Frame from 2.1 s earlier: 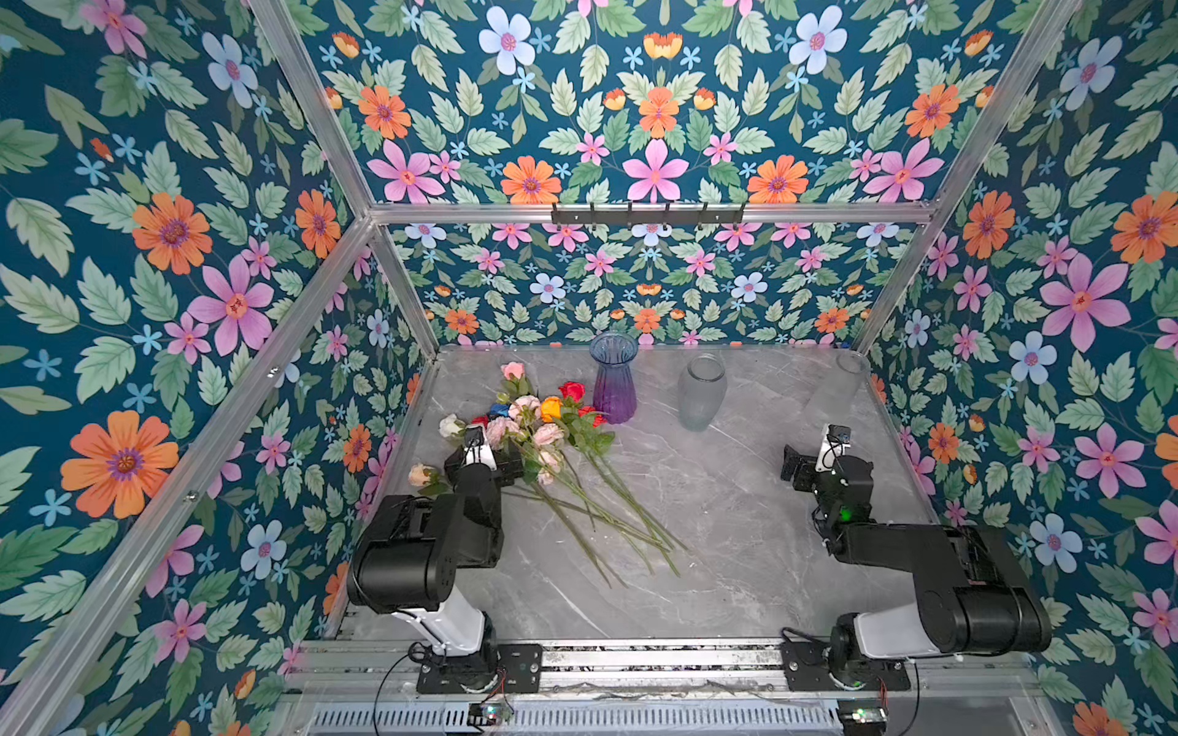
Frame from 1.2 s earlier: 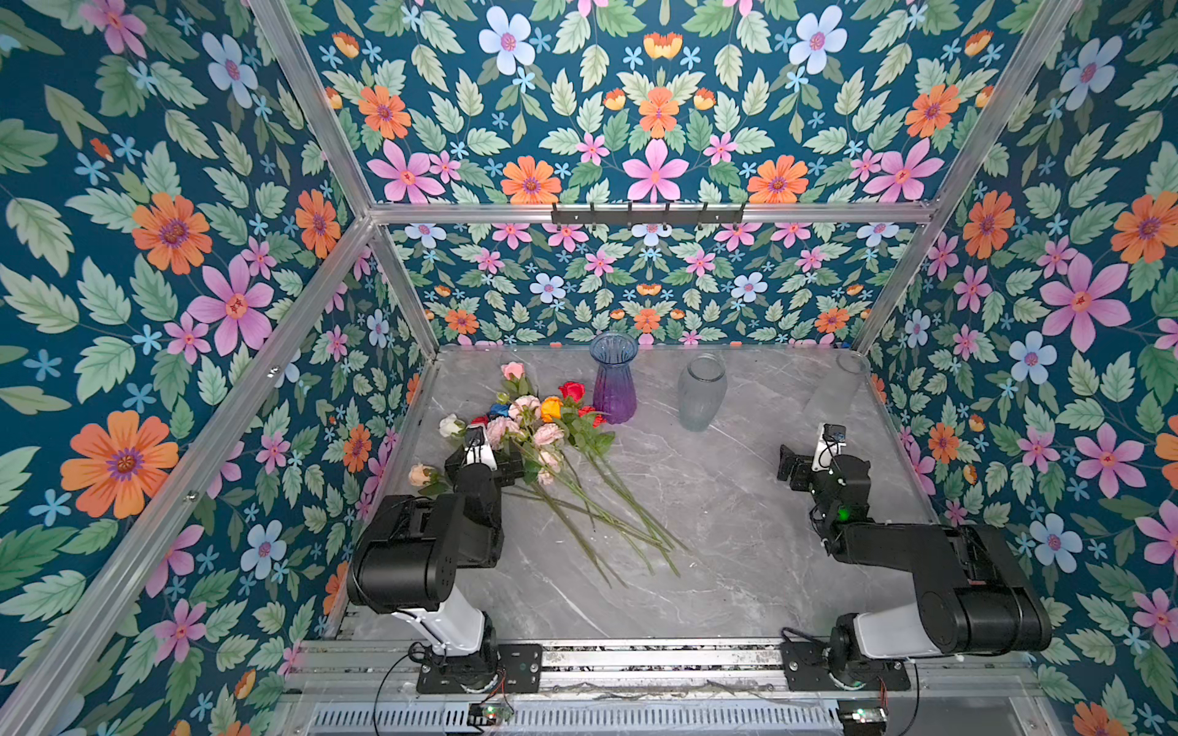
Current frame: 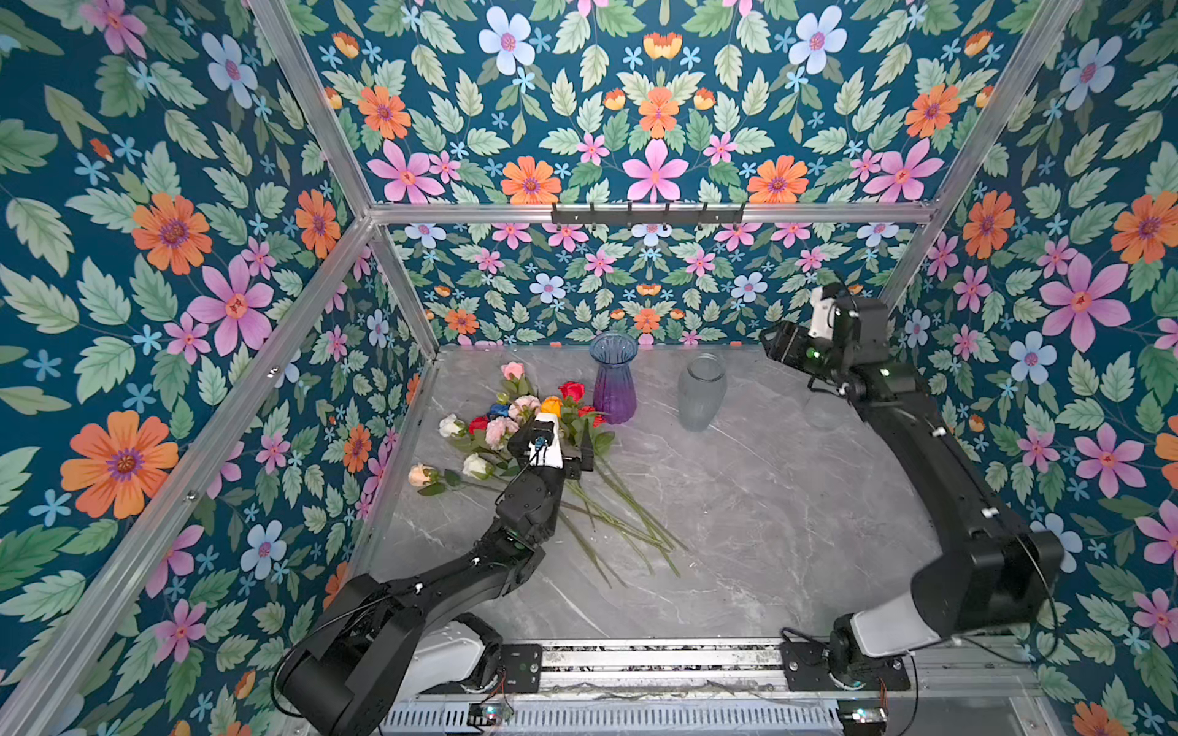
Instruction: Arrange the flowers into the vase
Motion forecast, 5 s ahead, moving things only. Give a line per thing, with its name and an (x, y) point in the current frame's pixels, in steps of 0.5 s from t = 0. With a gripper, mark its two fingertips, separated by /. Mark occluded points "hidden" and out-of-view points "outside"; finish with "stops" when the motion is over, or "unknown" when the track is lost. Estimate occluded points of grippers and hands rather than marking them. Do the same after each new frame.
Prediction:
grey glass vase: (701, 394) (701, 394) (706, 389) (731, 383) (758, 386) (758, 394) stops
purple glass vase: (615, 379) (615, 379) (615, 379) (615, 379) (615, 379) (615, 379) (615, 379) (615, 379) (626, 390) (639, 405) (668, 438)
robot's left gripper: (534, 416)/(585, 421) (547, 423)/(593, 428) (547, 422)/(592, 428) (548, 422)/(592, 428) (549, 421)/(593, 427) (552, 420)/(594, 426) (547, 394)/(584, 397) (579, 335)/(599, 332) (590, 349)/(605, 345) (593, 359)/(598, 358) (657, 417)/(662, 417)
robot's right gripper: (768, 334)/(795, 345) (708, 352)/(737, 355) (718, 372)/(735, 372) (763, 366)/(766, 365) (786, 378)/(789, 377) (775, 377)/(805, 372) (768, 382)/(806, 379) (754, 528)/(781, 535) stops

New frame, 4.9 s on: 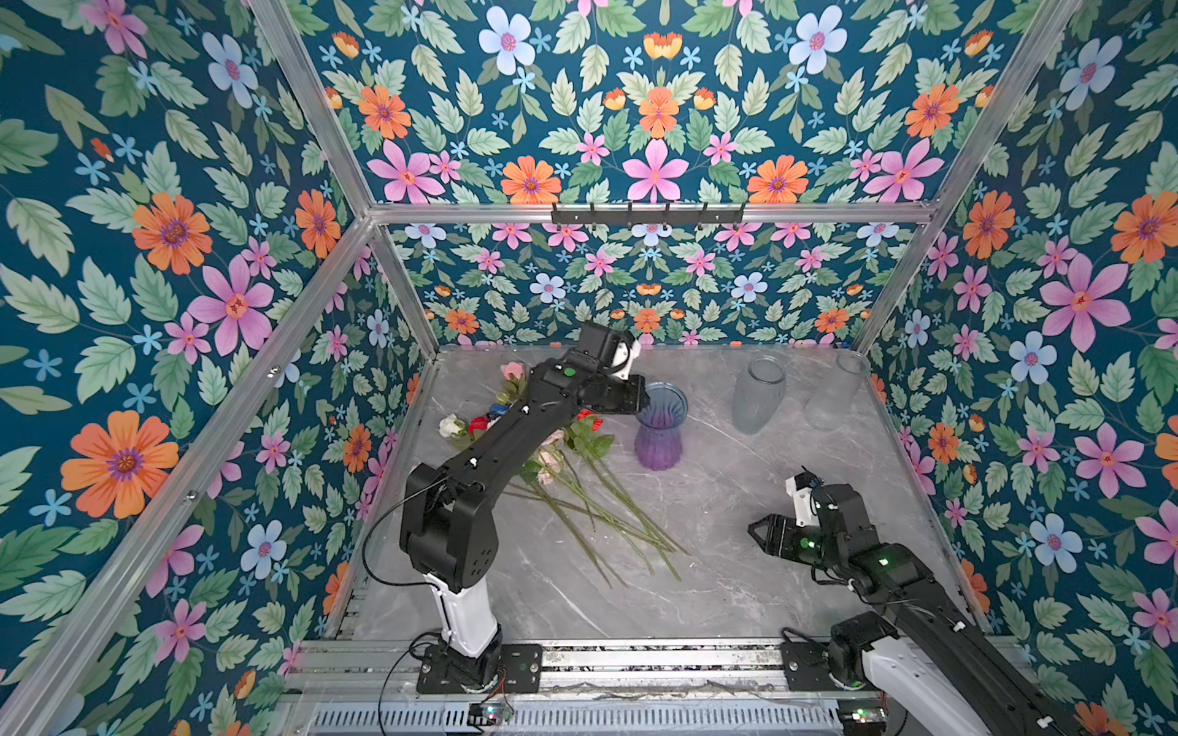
purple glass vase: (661, 427) (692, 475) (681, 488) stops
pale pink peony stem: (556, 464) (556, 464) (556, 464) (556, 464) (556, 464) (536, 423) (517, 381) (497, 340) (572, 290) (661, 309) (649, 311)
robot's left gripper: (644, 400)/(649, 399) (678, 449)/(682, 449) (664, 458)/(676, 461) (615, 440)/(662, 450) (559, 498)/(589, 488) (567, 487)/(585, 477) (574, 472)/(575, 472) (541, 387)/(542, 387) (597, 325)/(599, 326) (673, 394)/(675, 395) (661, 403)/(663, 404)

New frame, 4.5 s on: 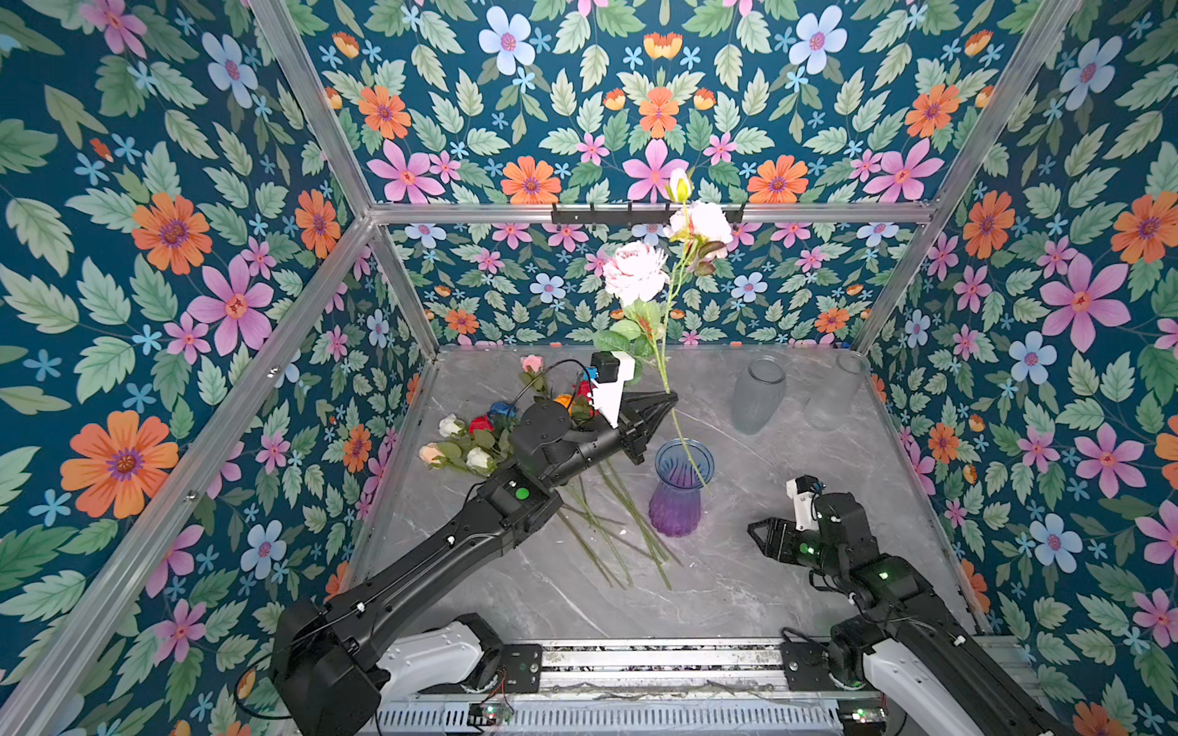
pale pink peony stem: (661, 309) (649, 311) (638, 313) (650, 362) (635, 398) (625, 405) (637, 395) (627, 404) (635, 395) (627, 402) (628, 403)
pale pink peony stem: (572, 484) (572, 484) (572, 484) (572, 484) (572, 484) (572, 484) (572, 484) (572, 484) (560, 476) (518, 424) (563, 374)
robot's left gripper: (673, 394)/(675, 395) (661, 403)/(663, 404) (652, 389)/(654, 390) (644, 415)/(672, 436) (589, 475)/(620, 489) (546, 473)/(572, 468) (569, 495)/(591, 486) (566, 496)/(584, 487) (567, 478)/(568, 478) (541, 418)/(541, 418) (532, 377)/(533, 377)

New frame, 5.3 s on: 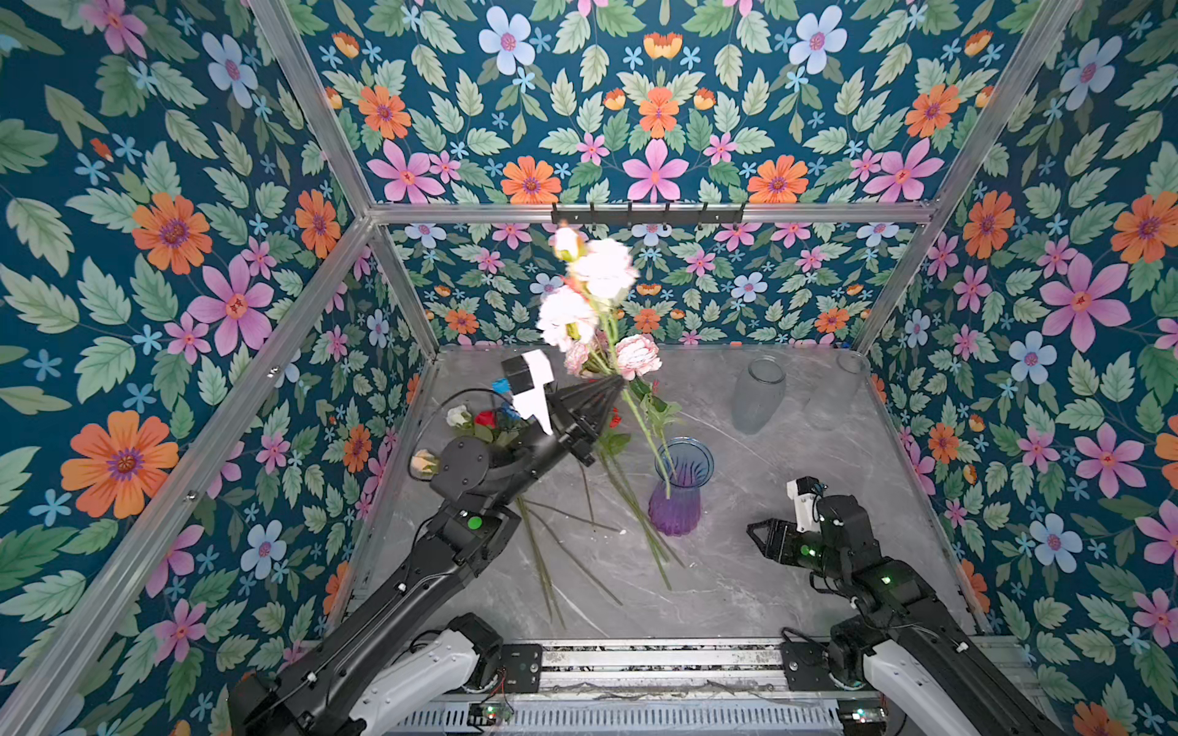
pale pink peony stem: (602, 342) (687, 359) (741, 383) (715, 430) (727, 444) stops
red rose: (526, 486) (526, 486) (526, 486) (526, 486) (526, 486) (526, 486) (526, 486) (530, 484) (543, 480) (550, 478) (550, 464)
blue rose: (525, 484) (525, 484) (525, 484) (525, 484) (525, 484) (525, 484) (525, 484) (531, 480) (553, 471) stops
robot's left gripper: (619, 377)/(619, 377) (717, 382)/(717, 382) (726, 403)/(727, 404) (689, 413)/(712, 434) (639, 407)/(667, 425) (555, 458)/(581, 460) (517, 483)/(540, 473) (519, 501)/(539, 488) (545, 469)/(558, 462) (544, 467)/(556, 461) (557, 456)/(558, 456)

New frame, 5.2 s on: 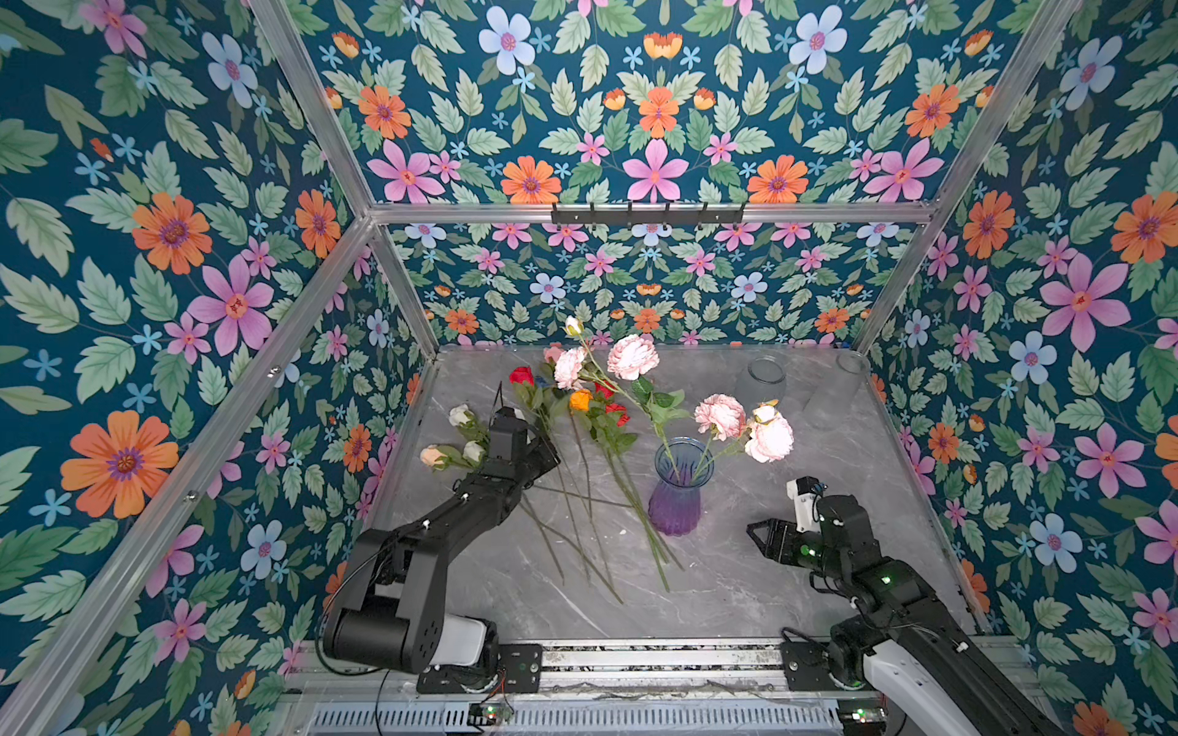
red rose: (550, 456) (521, 431) (541, 405) (537, 464) (527, 489) (525, 493) (521, 493) (521, 493) (521, 493) (503, 445) (504, 442)
blue rose: (556, 464) (528, 454) (548, 442) (540, 471) (536, 478) (536, 478) (534, 478) (534, 478) (534, 478) (523, 460) (528, 462)
robot's left gripper: (552, 448)/(553, 447) (534, 426)/(534, 426) (545, 417)/(546, 417) (526, 431)/(554, 425) (535, 471)/(549, 465) (537, 496)/(546, 491) (527, 489)/(539, 482) (527, 491)/(534, 488) (528, 491)/(529, 491) (513, 446)/(514, 445) (512, 443)/(513, 443)

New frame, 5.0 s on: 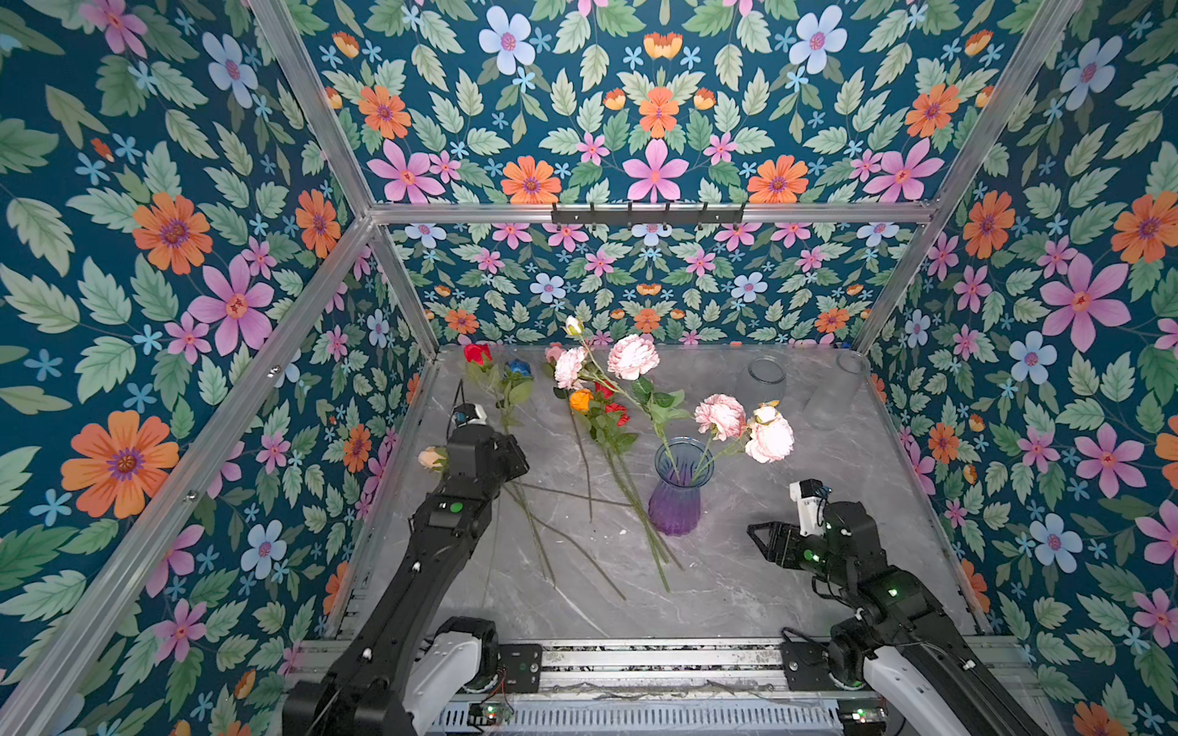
red rose: (504, 442) (521, 426) (502, 360) (613, 292) (689, 303) (695, 342) (675, 391) stops
blue rose: (528, 462) (536, 472) (548, 475) stops
robot's left gripper: (512, 443)/(513, 443) (541, 428)/(542, 428) (521, 399)/(522, 399) (604, 355)/(605, 356) (687, 365)/(688, 366) (686, 385)/(687, 386) (669, 378)/(692, 400) (604, 406)/(630, 416) (517, 476)/(541, 464) (505, 464)/(521, 456) (502, 452)/(513, 447)

